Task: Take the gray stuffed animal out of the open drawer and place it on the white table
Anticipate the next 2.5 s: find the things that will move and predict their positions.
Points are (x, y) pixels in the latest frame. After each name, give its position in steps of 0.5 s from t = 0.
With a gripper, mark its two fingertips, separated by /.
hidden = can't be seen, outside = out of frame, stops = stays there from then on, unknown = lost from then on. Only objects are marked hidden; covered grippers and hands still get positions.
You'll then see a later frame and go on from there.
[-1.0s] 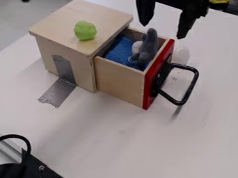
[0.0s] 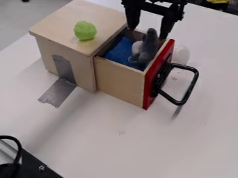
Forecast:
gray stuffed rabbit: (145, 48) (146, 47) (149, 43) (115, 53) (73, 115) (81, 136)
robot gripper: (132, 30)/(162, 40) (138, 43)/(160, 52) (149, 38)/(159, 43) (115, 47)/(127, 55) (75, 111)/(89, 117) (62, 105)/(93, 118)

